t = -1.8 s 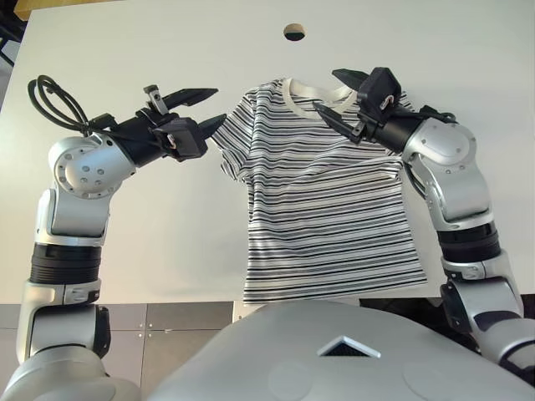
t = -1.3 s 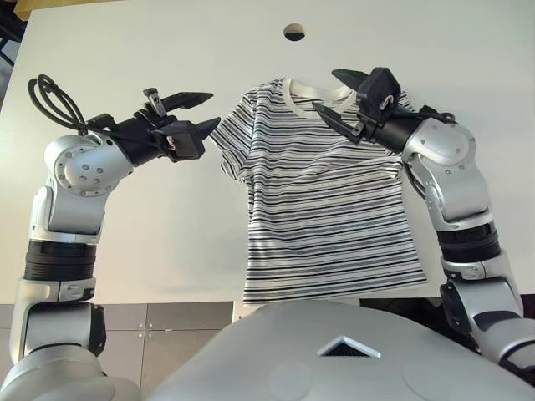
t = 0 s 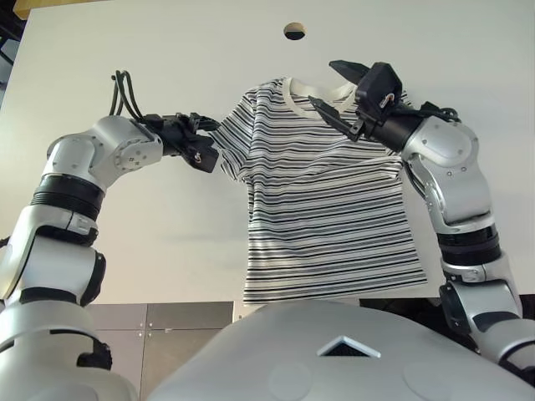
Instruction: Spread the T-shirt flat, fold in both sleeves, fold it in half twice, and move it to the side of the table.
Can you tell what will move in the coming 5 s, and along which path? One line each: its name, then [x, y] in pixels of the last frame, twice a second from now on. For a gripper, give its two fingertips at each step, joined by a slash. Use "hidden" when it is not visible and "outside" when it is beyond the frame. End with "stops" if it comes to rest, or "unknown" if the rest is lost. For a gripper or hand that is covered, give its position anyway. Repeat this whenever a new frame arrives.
black-and-white striped T-shirt: [324, 188] [316, 186] [307, 183] [297, 179] [299, 179] stops
left gripper: [221, 124]/[214, 138] [205, 129]/[202, 137] [192, 130]/[191, 134] [192, 118]/[191, 122] [213, 103]/[212, 108] [240, 117]/[239, 122] [255, 121]/[253, 127] [258, 76]/[253, 109] [189, 0]/[229, 41] [188, 0]/[221, 43] [191, 0]/[220, 45]
right gripper: [329, 63]/[308, 97] [326, 61]/[305, 95] [324, 59]/[303, 94] [324, 60]/[303, 95] [324, 62]/[303, 97] [323, 66]/[304, 100] [323, 68]/[304, 102] [329, 63]/[310, 97] [385, 8]/[371, 48] [408, 71]/[409, 98] [403, 89]/[408, 113]

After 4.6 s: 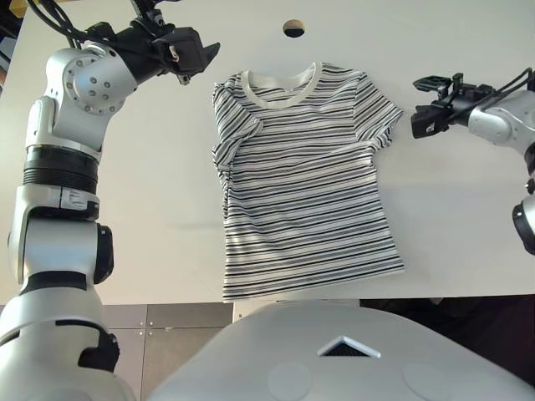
left gripper: [188, 0]/[220, 43] [192, 0]/[220, 46] [196, 0]/[221, 48] [200, 0]/[220, 50] [204, 0]/[219, 53] [205, 1]/[219, 54] [205, 4]/[219, 57] [205, 8]/[220, 61] [206, 18]/[220, 69] [223, 110]/[222, 148] [244, 221]/[224, 246]
right gripper: [413, 84]/[416, 109] [400, 90]/[405, 114] [387, 96]/[395, 119] [387, 114]/[390, 119] [394, 94]/[395, 99] [375, 76]/[377, 82] [352, 79]/[354, 85] [325, 97]/[328, 103] [304, 111]/[307, 118] [336, 151]/[345, 162] [381, 197]/[396, 212]

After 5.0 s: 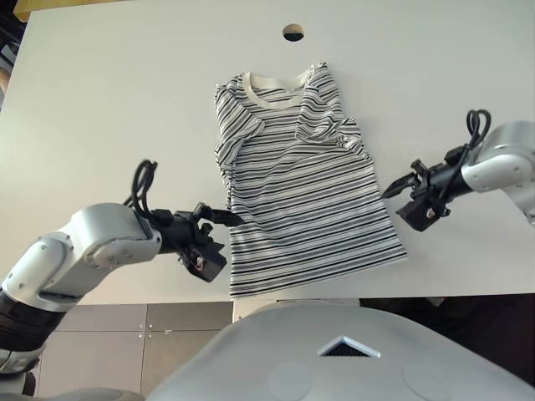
black-and-white striped T-shirt: [302, 183] [302, 183] [302, 183] [303, 185] [305, 194] [308, 214] [305, 172] [305, 153] [305, 150] stops
left gripper: [244, 221]/[224, 246] [253, 237]/[233, 259] [272, 254]/[253, 272] [267, 268]/[261, 273] [258, 279]/[256, 282] [254, 310]/[252, 314] [232, 183]/[232, 192] [232, 114]/[233, 119] [232, 119]/[234, 124] [206, 95]/[219, 108] [174, 35]/[203, 63]
right gripper: [381, 197]/[396, 212] [384, 219]/[400, 233] [375, 226]/[391, 238] [377, 238]/[383, 242] [389, 261]/[391, 264] [400, 279]/[404, 283] [380, 143]/[385, 150] [382, 103]/[384, 109] [376, 104]/[375, 109] [377, 74]/[360, 86] [333, 62]/[327, 93]

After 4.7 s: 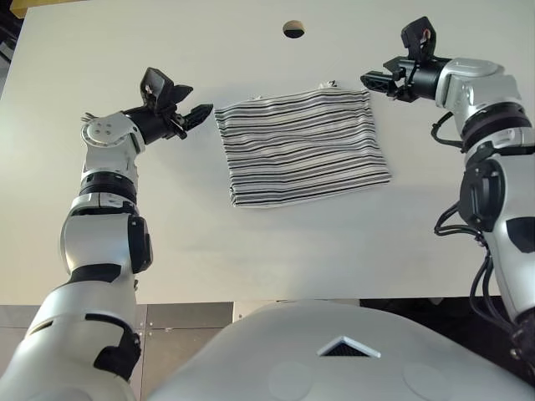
black-and-white striped T-shirt: [303, 147] [303, 147] [296, 146] [293, 119] [278, 134] [278, 134] [278, 134] [278, 134] [277, 140] [315, 138] [346, 136]
left gripper: [194, 88]/[213, 105] [160, 0]/[196, 34] [187, 0]/[213, 43] [196, 0]/[220, 46] [203, 0]/[227, 45] [210, 30]/[225, 76] [205, 75]/[214, 114] [199, 115]/[201, 148] [168, 90]/[176, 128] [183, 83]/[189, 121] [196, 77]/[201, 115]
right gripper: [383, 64]/[360, 79] [300, 60]/[304, 102] [284, 107]/[293, 131] [273, 112]/[289, 119] [226, 36]/[254, 51] [214, 69]/[233, 101] [222, 91]/[235, 126] [230, 114]/[235, 151] [229, 151]/[227, 184] [286, 121]/[289, 154] [331, 97]/[338, 129]

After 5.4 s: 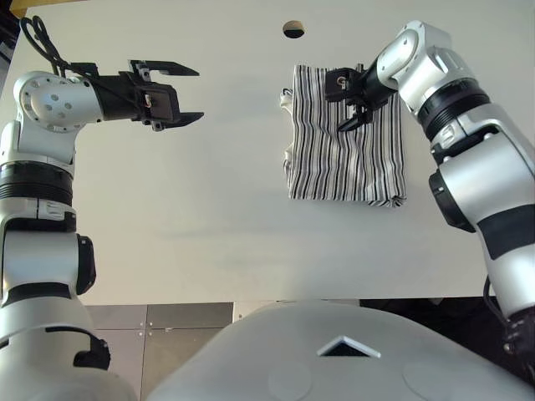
black-and-white striped T-shirt: [346, 136] [303, 155] [295, 140] [303, 125] [303, 125] [303, 125] [303, 125] [304, 128] stops
left gripper: [200, 74]/[205, 113] [203, 72]/[207, 111] [211, 74]/[214, 114] [232, 84]/[232, 124] [240, 140]/[227, 165] [244, 160]/[230, 180] [256, 148]/[243, 169] [277, 159]/[260, 177] [274, 165]/[262, 177] [271, 172]/[264, 177] [270, 175]/[264, 179]
right gripper: [329, 99]/[338, 129] [282, 129]/[278, 155] [280, 113]/[269, 135] [295, 90]/[280, 104] [360, 75]/[367, 115] [359, 168]/[373, 195] [356, 166]/[369, 195] [351, 162]/[361, 192] [351, 164]/[366, 188] [352, 165]/[372, 185] [344, 158]/[362, 180]

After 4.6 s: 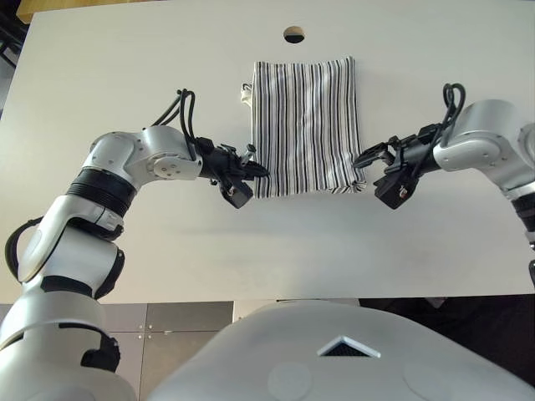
black-and-white striped T-shirt: [304, 129] [302, 130] [309, 137] [305, 157] [313, 202] [325, 197] [332, 172] [328, 162] [324, 160] [324, 160] [321, 131]
left gripper: [270, 173]/[264, 177] [269, 175]/[264, 179] [269, 176]/[264, 180] [266, 201]/[262, 204] [269, 251]/[265, 254] [286, 211]/[285, 219] [288, 159]/[288, 167] [278, 147]/[282, 159] [262, 130]/[273, 150] [227, 74]/[252, 101] [232, 52]/[258, 90]
right gripper: [352, 165]/[373, 184] [342, 156]/[360, 179] [338, 179]/[348, 192] [342, 202]/[346, 207] [356, 236]/[360, 243] [379, 194]/[382, 204] [391, 136]/[392, 145] [384, 114]/[382, 120] [390, 83]/[370, 99] [344, 52]/[335, 101] [337, 77]/[322, 119]

